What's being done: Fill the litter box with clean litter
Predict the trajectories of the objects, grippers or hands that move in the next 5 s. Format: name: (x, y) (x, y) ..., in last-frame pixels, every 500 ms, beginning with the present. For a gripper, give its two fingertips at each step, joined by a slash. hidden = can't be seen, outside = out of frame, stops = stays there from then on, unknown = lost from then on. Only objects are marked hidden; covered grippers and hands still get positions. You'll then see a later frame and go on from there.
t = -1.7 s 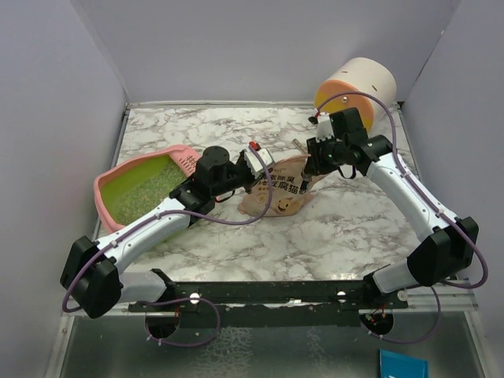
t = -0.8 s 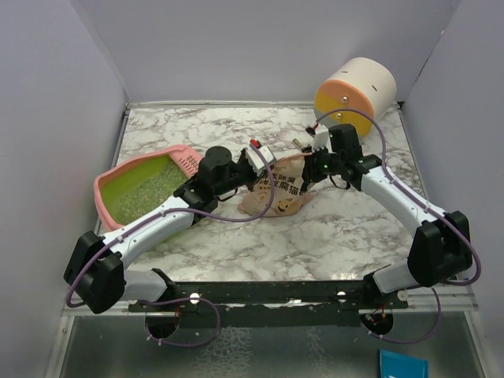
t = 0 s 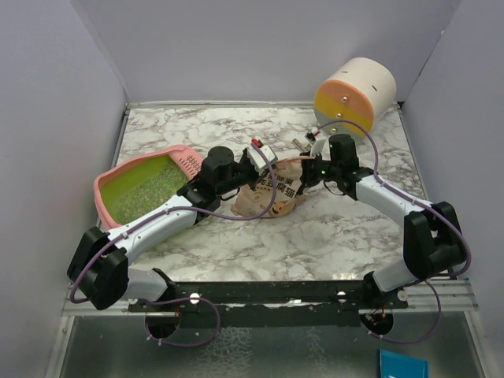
grey metal scoop: hidden hidden hidden hidden (321, 176) (322, 176) (331, 159) (330, 140) (297, 119) (218, 125) (177, 141)
robot's left gripper: (276, 166)/(276, 166) (279, 168)/(279, 168) (277, 165)/(277, 165) (276, 164)/(276, 164) (276, 164)/(276, 164) (271, 150)/(278, 159) (255, 139)/(263, 147) (239, 161)/(246, 169) (233, 171)/(240, 179) (227, 171)/(234, 178) (221, 178)/(227, 185)
robot's right gripper: (284, 181)/(288, 180) (289, 185)/(292, 185) (297, 179)/(299, 180) (326, 171)/(327, 172) (338, 172)/(337, 173) (339, 172)/(339, 174) (356, 155)/(356, 156) (362, 139)/(362, 140) (321, 112)/(321, 113) (230, 107)/(232, 107) (182, 138)/(184, 136)

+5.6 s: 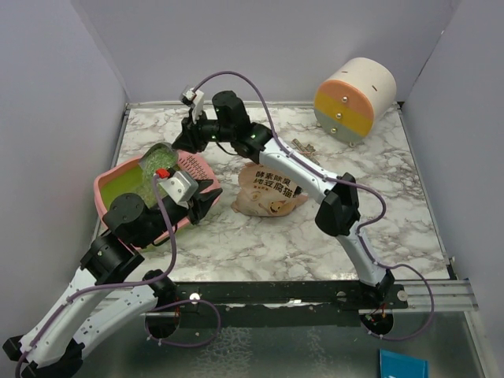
grey metal scoop: (162, 156) (156, 149) (160, 149) (228, 121) (315, 107) (334, 129) (335, 141) (325, 160) (313, 173) (305, 178) (300, 182)
robot's left gripper: (217, 182)/(223, 189) (216, 183)/(223, 190) (216, 183)/(222, 190) (217, 182)/(224, 189) (242, 155)/(256, 173) (257, 140)/(265, 157) (263, 155)/(267, 167) (265, 169)/(265, 169) (261, 181)/(261, 181) stops
robot's right gripper: (171, 147)/(174, 142) (160, 146)/(164, 139) (168, 158)/(171, 151) (200, 120)/(204, 113) (346, 106)/(352, 106) (346, 131)/(352, 131) (352, 132)/(359, 131) (334, 156)/(340, 154) (313, 165)/(318, 163) (304, 173)/(309, 170) (299, 174)/(305, 171)

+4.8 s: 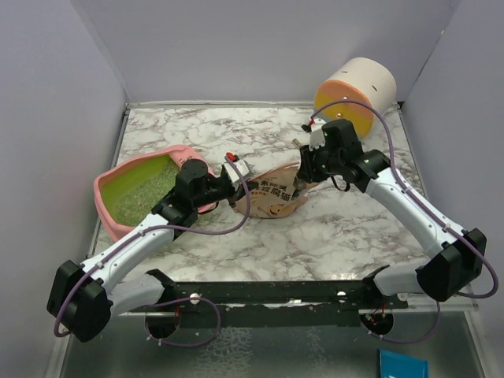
grey metal scoop: (302, 180) (297, 183) hidden hidden hidden hidden hidden (303, 180) (309, 178) (313, 175) (318, 172)
robot's left gripper: (260, 184)/(260, 184) (258, 183)/(258, 183) (258, 182)/(258, 182) (261, 180)/(261, 180) (263, 179)/(263, 179) (266, 181)/(266, 181) (266, 181)/(266, 181) (265, 180)/(265, 180) (265, 179)/(265, 179) (263, 176)/(263, 176) (261, 173)/(263, 175)
robot's right gripper: (301, 174)/(306, 172) (293, 173)/(299, 171) (286, 175)/(291, 173) (279, 176)/(284, 174) (280, 177)/(283, 176) (284, 184)/(286, 183) (290, 183)/(291, 183) (311, 177)/(312, 178) (321, 172)/(321, 173) (328, 160)/(328, 160) (334, 160)/(333, 162)

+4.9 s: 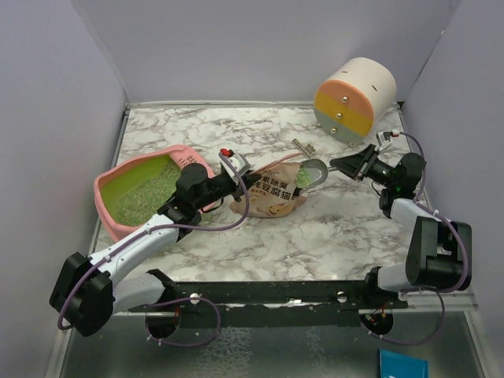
grey metal scoop: (317, 172) (322, 166) (327, 158) (334, 147) (317, 122) (257, 116) (207, 129) (187, 148) (171, 164) (176, 158) (305, 98)
robot's left gripper: (262, 174)/(262, 175) (257, 166)/(261, 171) (248, 160)/(253, 165) (239, 158)/(244, 162) (239, 159)/(243, 163) (229, 157)/(233, 160) (214, 156)/(217, 158) (206, 153)/(210, 155) (206, 153)/(209, 155) (207, 153)/(211, 155) (220, 155)/(231, 163)
robot's right gripper: (332, 160)/(332, 162) (340, 157)/(339, 160) (352, 153)/(351, 156) (359, 141)/(358, 145) (347, 111)/(346, 114) (280, 100)/(280, 103) (201, 114)/(203, 114) (177, 150)/(179, 147) (171, 157)/(173, 153) (175, 147)/(178, 142) (329, 90)/(333, 92)

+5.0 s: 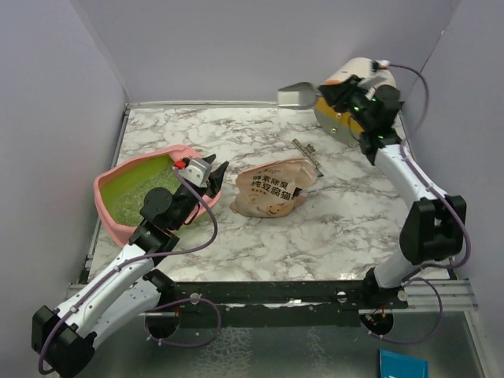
tan printed litter bag: (272, 188) (272, 188) (272, 188) (272, 188) (272, 188) (272, 188) (272, 188) (272, 188) (270, 186) (268, 182) (263, 179)
grey metal scoop: (304, 95) (325, 140) (346, 185) (351, 196) stops
robot's left gripper: (219, 155)/(229, 161) (225, 156)/(241, 169) (231, 158)/(246, 172) (235, 159)/(248, 175) (235, 160)/(249, 175) (235, 160)/(249, 176) (242, 158)/(254, 179) (248, 164)/(258, 185) (259, 172)/(259, 172) (238, 161)/(238, 161) (230, 154)/(230, 154)
robot's right gripper: (316, 87)/(320, 88) (380, 138)/(383, 141) (370, 190)/(372, 195) (368, 189)/(373, 200) (376, 193)/(383, 210) (391, 176)/(402, 189) (311, 148)/(320, 147) (302, 165)/(310, 162) (303, 174)/(304, 173) (306, 164)/(307, 164) (300, 178)/(312, 163)

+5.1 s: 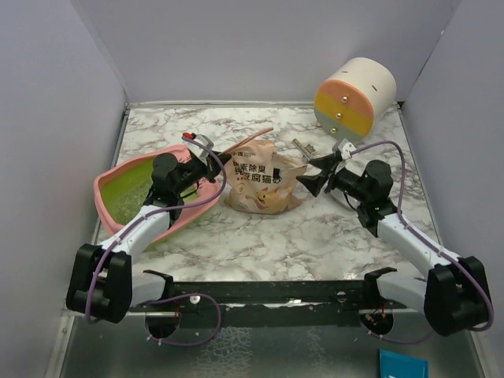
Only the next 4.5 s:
robot's left gripper: (230, 154)/(230, 154) (229, 155)/(229, 155) (228, 156)/(228, 156) (229, 157)/(229, 157) (234, 153)/(234, 153) (226, 163)/(232, 172) (229, 152)/(238, 164) (241, 162)/(241, 162) (239, 160)/(239, 160) (233, 145)/(239, 151)
robot's right gripper: (297, 175)/(309, 160) (296, 176)/(304, 161) (301, 171)/(306, 160) (297, 174)/(297, 168) (301, 163)/(301, 162) (309, 162)/(309, 162) (309, 162)/(309, 162) (316, 162)/(316, 162) (322, 164)/(322, 164) (321, 154)/(323, 152)

